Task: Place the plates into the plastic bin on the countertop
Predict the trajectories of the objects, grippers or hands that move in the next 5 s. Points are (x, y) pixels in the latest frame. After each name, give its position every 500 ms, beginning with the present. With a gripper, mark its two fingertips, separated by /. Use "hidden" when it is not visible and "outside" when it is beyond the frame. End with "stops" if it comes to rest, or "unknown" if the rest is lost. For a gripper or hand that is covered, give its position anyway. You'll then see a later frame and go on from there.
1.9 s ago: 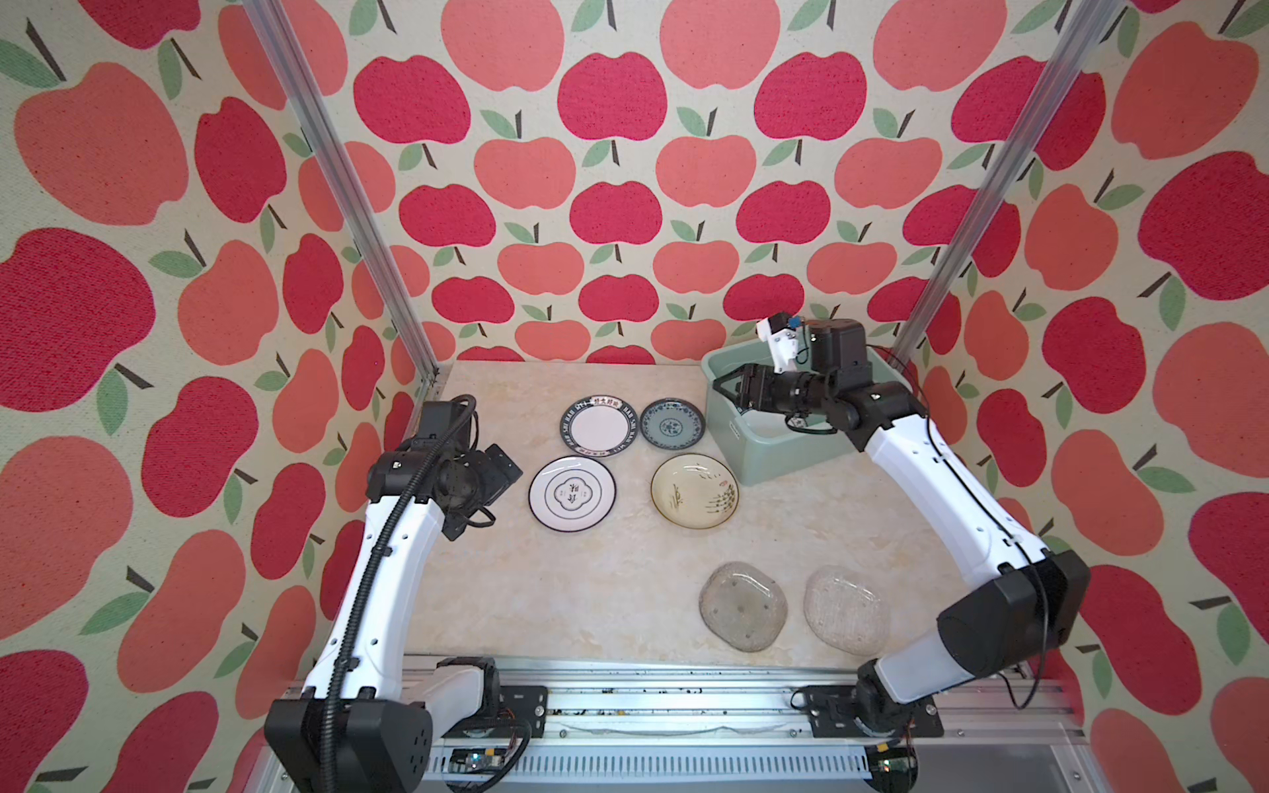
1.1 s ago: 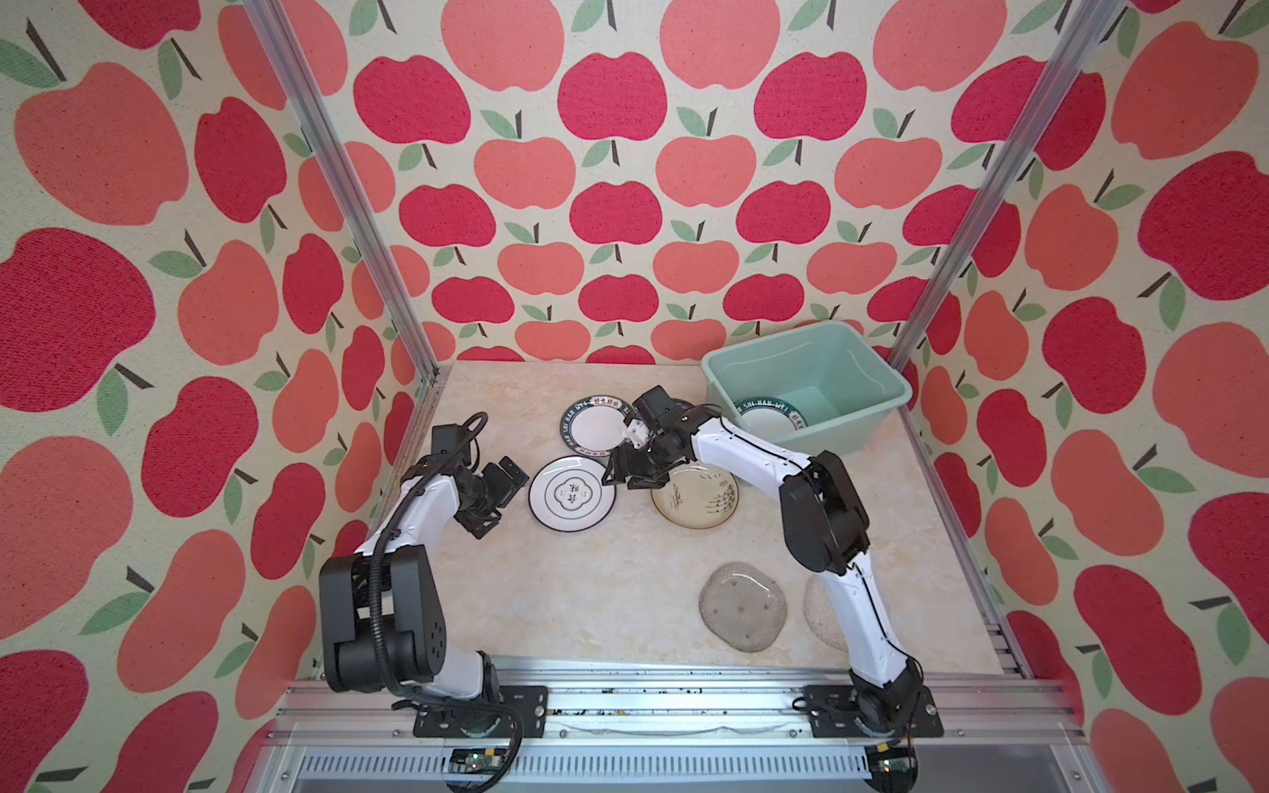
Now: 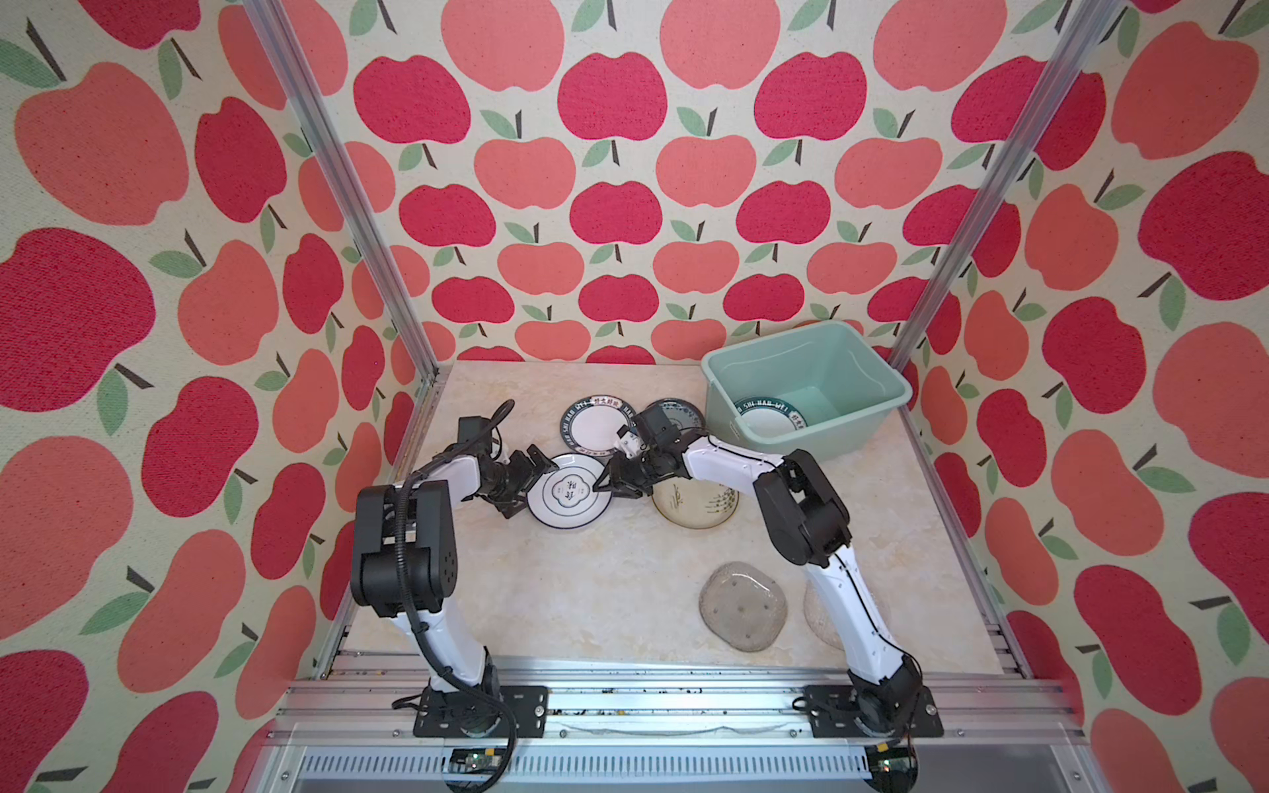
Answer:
white plate with thin black rim: (569, 490) (571, 482) (603, 460) (765, 345) (797, 368) (785, 392) (773, 404) (769, 413) stops
robot's left gripper: (532, 501)/(558, 468) (534, 501)/(561, 468) (520, 454)/(552, 420) (574, 441)/(620, 420) (654, 404)/(705, 394) (669, 406)/(719, 398) (672, 409)/(723, 402) (671, 412)/(721, 405) (662, 411)/(712, 403) (629, 430)/(678, 417) (550, 451)/(589, 421)
robot's right gripper: (593, 488)/(604, 493) (597, 479)/(599, 480) (632, 454)/(635, 454) (793, 353)/(796, 354) (832, 376)/(833, 378) (805, 398)/(807, 399) (795, 407)/(797, 408) (792, 411)/(799, 413) (794, 413)/(808, 416) (797, 394)/(820, 398) (782, 350)/(803, 359)

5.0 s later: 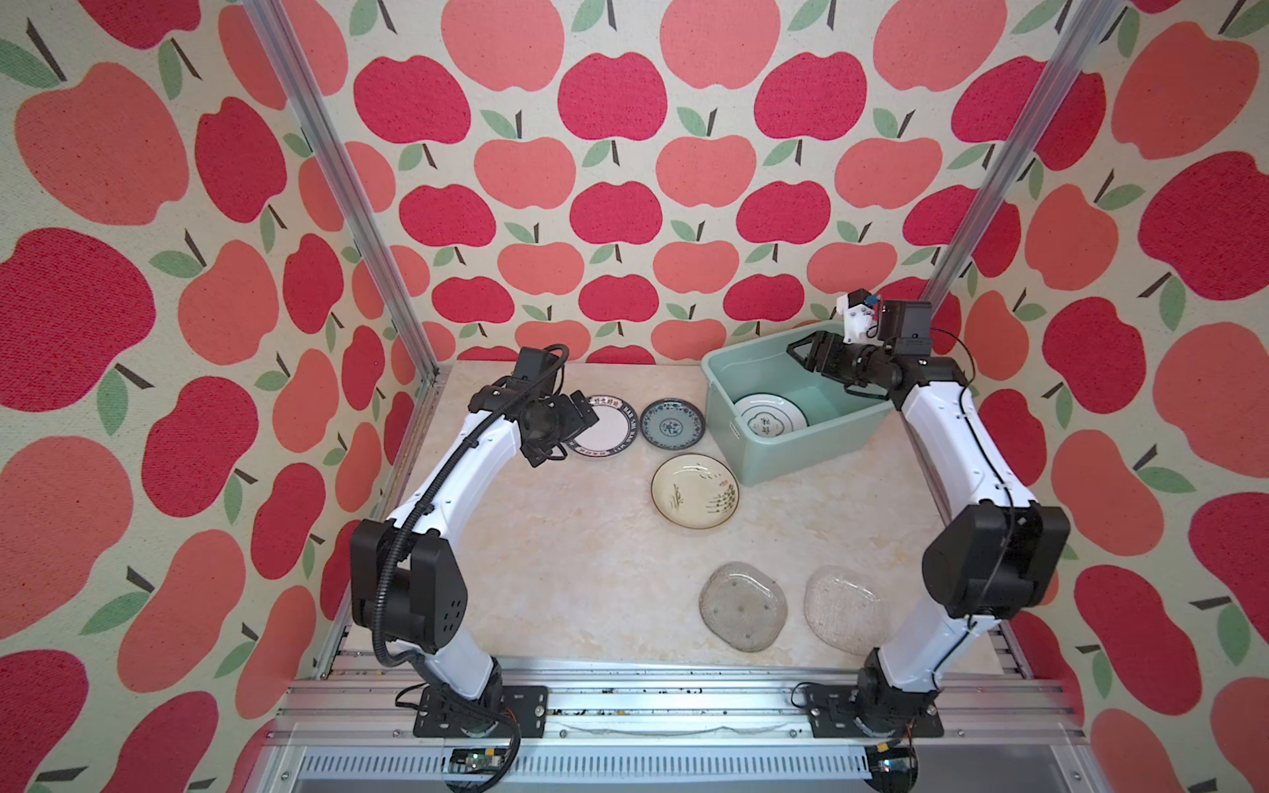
white plate with dark lettered rim: (599, 424) (599, 424) (599, 424) (599, 424) (596, 427) (597, 428) (620, 417) (647, 416) (675, 419) (695, 403) (761, 355)
robot's left gripper: (554, 449)/(594, 419) (545, 460)/(575, 435) (556, 456)/(577, 437) (565, 445)/(575, 434) (569, 440)/(571, 437) (540, 440)/(542, 438) (560, 419)/(562, 418) (618, 438)/(620, 436) (637, 437)/(638, 435) (643, 428)/(647, 425) (624, 422)/(656, 394)
robot's right gripper: (788, 348)/(809, 357) (738, 401)/(755, 400) (715, 438)/(730, 434) (714, 437)/(728, 434) (715, 435)/(730, 433) (714, 418)/(730, 416) (735, 372)/(749, 375) (727, 413)/(737, 422) (722, 424)/(726, 429) (727, 416)/(728, 417) (802, 355)/(802, 356)

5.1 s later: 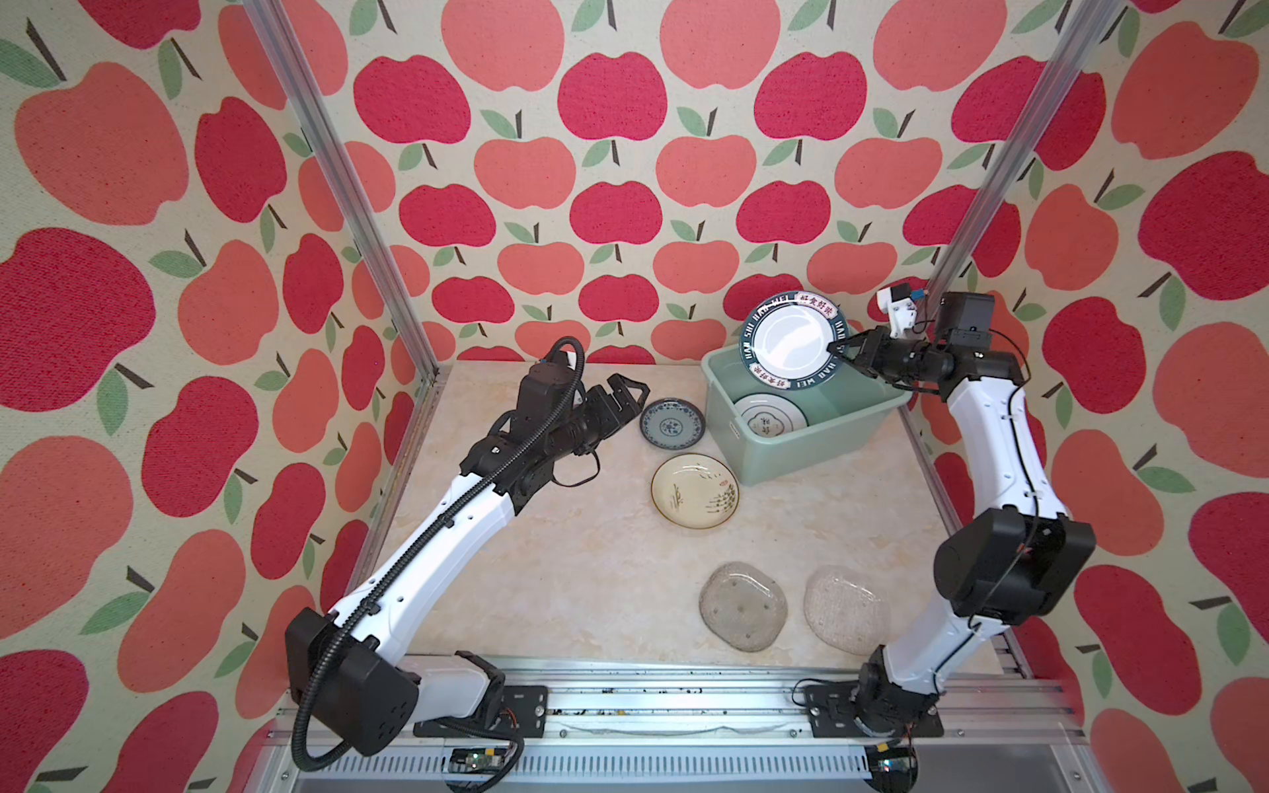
white plate with dark lettered rim: (793, 339) (784, 371) (775, 402) (773, 410) (768, 417) stops
robot's left gripper: (612, 417)/(647, 389) (623, 411)/(659, 383) (631, 407)/(667, 378) (633, 410)/(671, 383) (634, 415)/(672, 388) (634, 421)/(673, 396) (628, 466)/(674, 447) (632, 485)/(679, 476) (624, 470)/(667, 465) (639, 476)/(677, 469) (656, 475)/(686, 467)
robot's right gripper: (828, 347)/(829, 348) (822, 387)/(824, 387) (802, 401)/(803, 401) (799, 409)/(804, 409) (796, 417)/(804, 418) (787, 419)/(806, 420) (800, 377)/(830, 376) (805, 422)/(836, 429) (769, 499)/(785, 521) (736, 498)/(749, 522) (728, 495)/(736, 521)

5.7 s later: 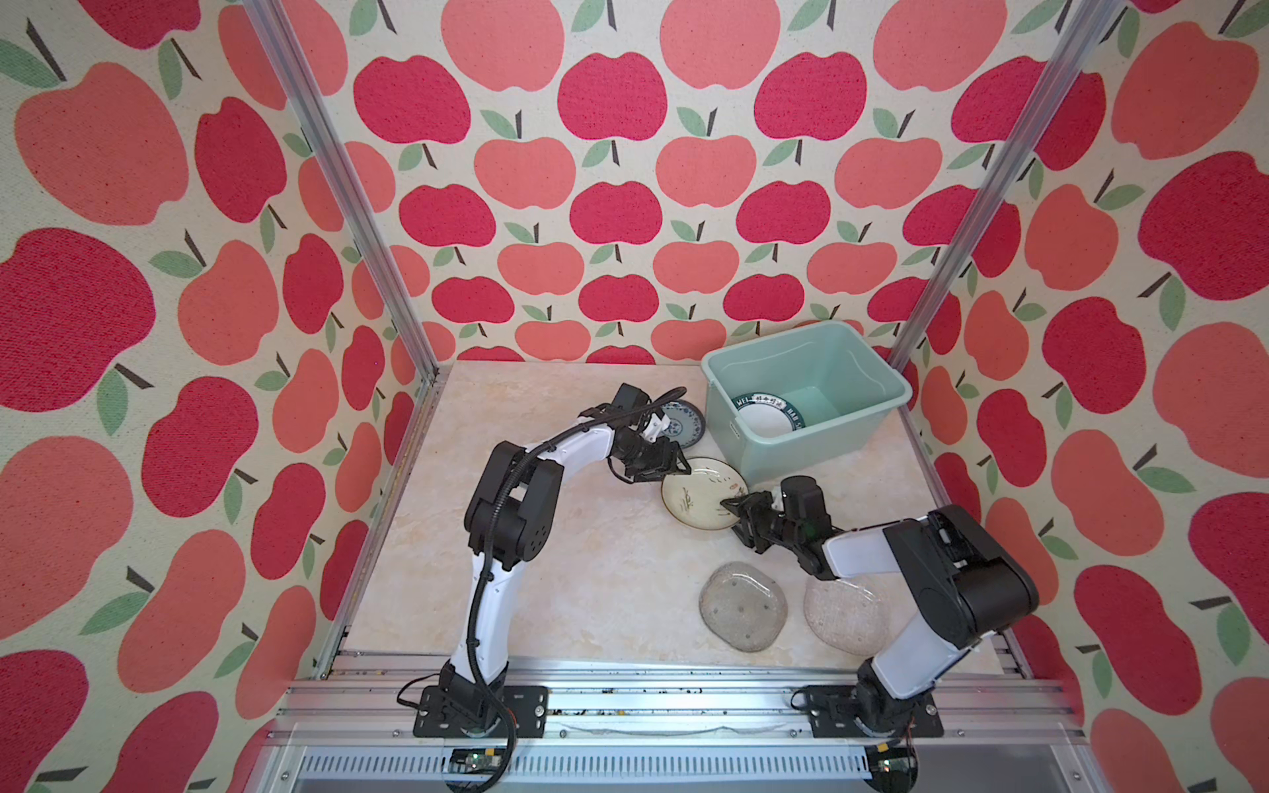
beige plate with plant pattern: (704, 492) (710, 496) (720, 497) (731, 459) (781, 383) (799, 367) (776, 388) (764, 400) (765, 404) stops
robot's left gripper: (669, 478)/(693, 472) (675, 482)/(698, 477) (677, 484)/(703, 477) (643, 411)/(683, 404) (617, 411)/(661, 403) (624, 420)/(669, 412) (641, 416)/(685, 408) (649, 416)/(694, 409) (651, 416)/(695, 409) (662, 414)/(707, 408) (659, 418)/(705, 413)
robot's right gripper: (722, 502)/(727, 519) (729, 520)/(731, 525) (743, 523)/(746, 527) (761, 484)/(765, 488) (813, 378)/(818, 380) (836, 368)/(841, 370) (801, 385)/(805, 386) (790, 400)/(794, 401) (790, 403)/(795, 403) (791, 408)/(798, 408) (787, 413)/(801, 414)

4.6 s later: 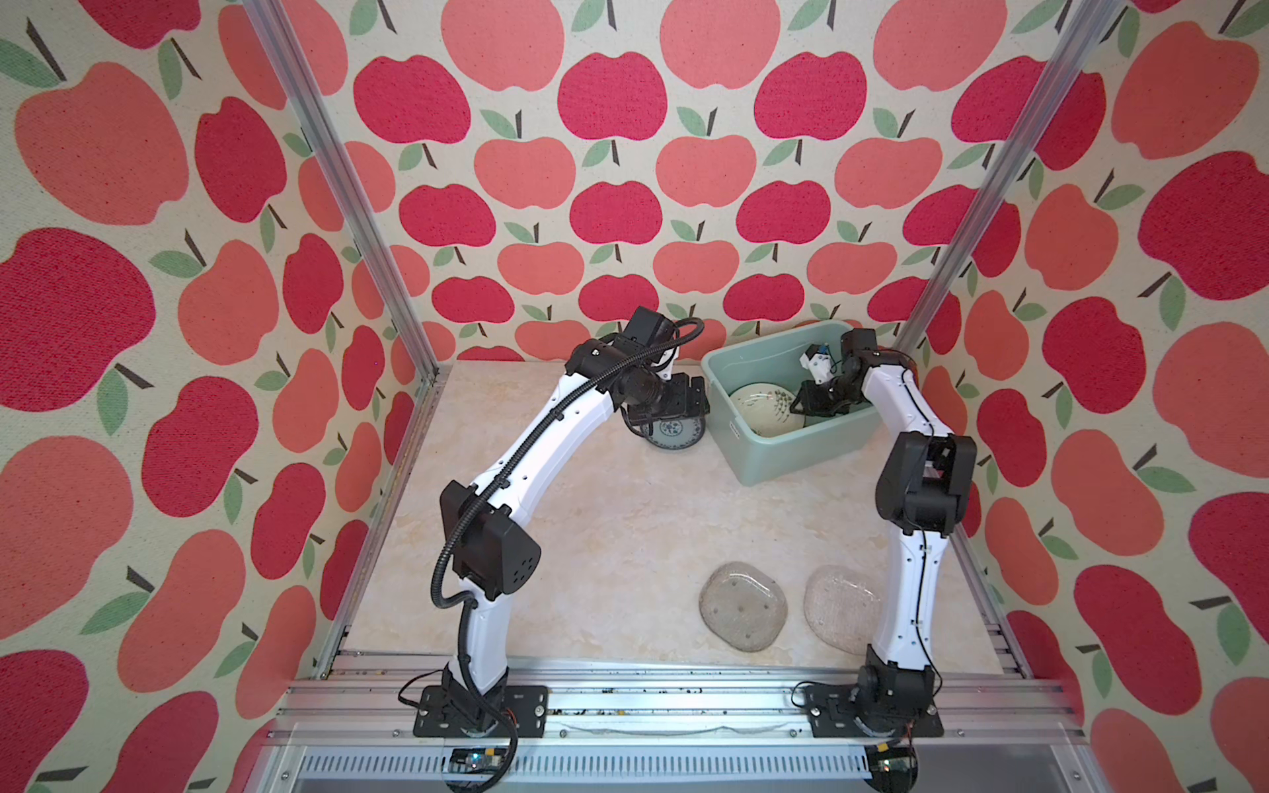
small blue patterned plate: (672, 422) (672, 422) (672, 422) (672, 422) (672, 422) (671, 424) (665, 432) (660, 440) (679, 421) (711, 431) (728, 432)
robot's left gripper: (664, 416)/(709, 410) (656, 418)/(702, 411) (617, 422)/(661, 409) (604, 418)/(637, 400) (620, 437)/(646, 421) (641, 428)/(659, 417) (648, 431)/(652, 429) (634, 451)/(636, 450) (641, 418)/(643, 417) (676, 436)/(679, 434) (694, 437)/(697, 435)
robot's right gripper: (790, 409)/(798, 410) (787, 412)/(804, 413) (799, 352)/(831, 359) (770, 391)/(793, 398) (750, 454)/(769, 458) (732, 461)/(748, 467) (732, 458)/(748, 464) (741, 439)/(758, 444) (765, 423)/(780, 430) (759, 439)/(768, 446) (756, 434)/(760, 438)

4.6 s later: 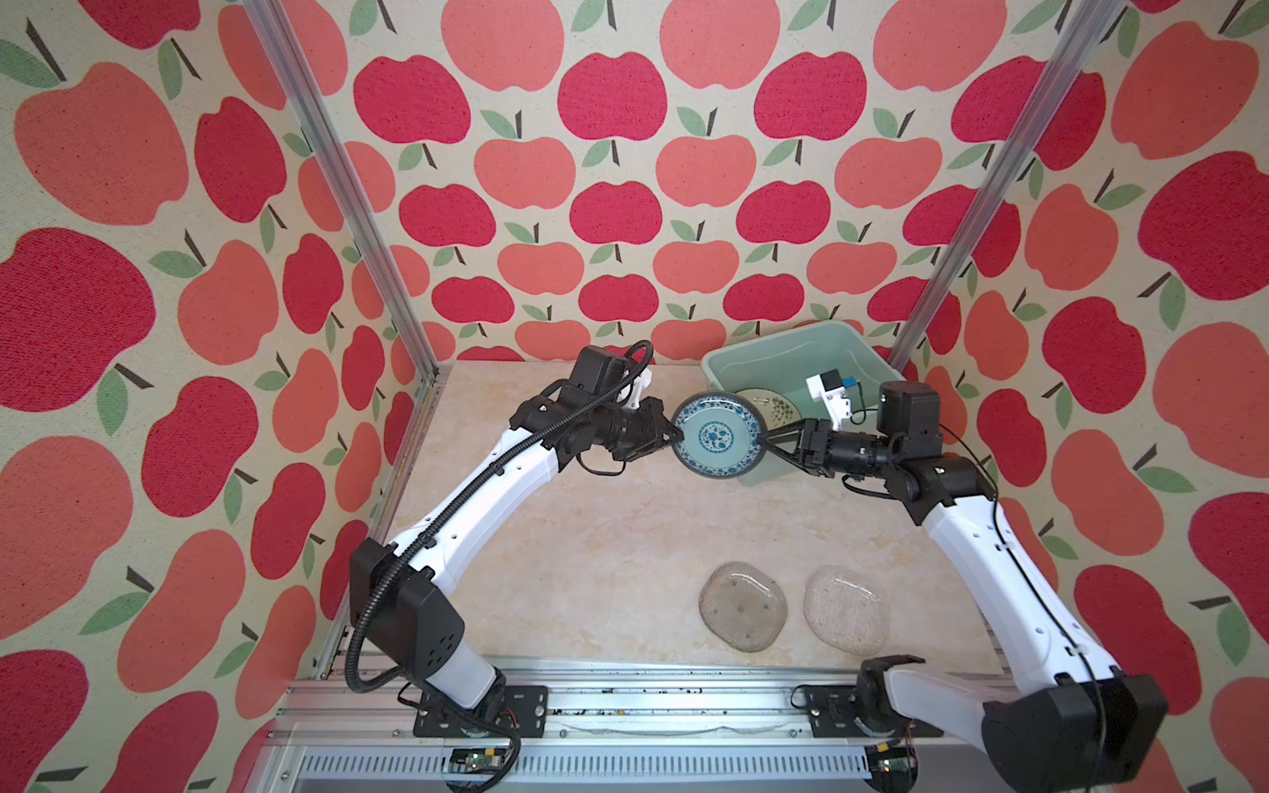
small blue patterned plate: (718, 434) (730, 430) (738, 422) (791, 362) (787, 397) (778, 407) (769, 412) stops
robot's left gripper: (680, 438)/(683, 437) (696, 436)/(699, 435) (686, 441)/(716, 427) (663, 426)/(705, 412) (668, 422)/(711, 412) (679, 422)/(722, 412) (681, 426)/(724, 416) (678, 428)/(720, 417) (659, 421)/(705, 413) (588, 412)/(638, 412) (612, 476)/(650, 469)
robot's right gripper: (758, 438)/(765, 444) (756, 434)/(759, 437) (760, 422)/(762, 424) (816, 360)/(818, 361) (806, 393)/(809, 393) (797, 401)/(800, 402) (786, 409)/(792, 411) (785, 413)/(792, 414) (791, 394)/(811, 397) (809, 382)/(834, 386) (802, 499)/(827, 507)

